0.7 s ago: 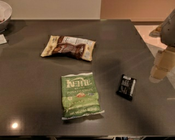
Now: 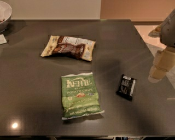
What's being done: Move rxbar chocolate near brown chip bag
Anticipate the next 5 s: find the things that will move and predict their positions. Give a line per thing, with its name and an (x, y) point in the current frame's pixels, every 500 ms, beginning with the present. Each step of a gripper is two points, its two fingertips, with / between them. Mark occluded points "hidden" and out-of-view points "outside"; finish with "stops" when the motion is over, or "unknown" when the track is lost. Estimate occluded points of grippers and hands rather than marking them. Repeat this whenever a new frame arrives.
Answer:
black chocolate RXBAR: (127, 87) (127, 87) (127, 87) (127, 87) (127, 87) (127, 87) (127, 87) (127, 88) (126, 88) (125, 89) (121, 82)
robot gripper with tan fingers: (153, 80)/(150, 35) (146, 83)/(143, 39) (138, 89)/(135, 47) (131, 96)/(128, 55) (127, 103)/(123, 63) (127, 108)/(123, 69) (127, 112)/(124, 74) (126, 110)/(124, 75) (126, 105)/(124, 79) (126, 99)/(124, 81) (123, 92)/(121, 75)

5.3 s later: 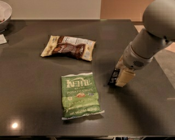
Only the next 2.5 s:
black chocolate RXBAR: (117, 76) (110, 65) (103, 59) (98, 55) (95, 53) (93, 52)
robot gripper with tan fingers: (119, 85)/(117, 69) (111, 74)/(110, 58) (104, 67)/(104, 52) (99, 62)/(99, 49) (96, 60)/(96, 47) (94, 60)/(94, 47)

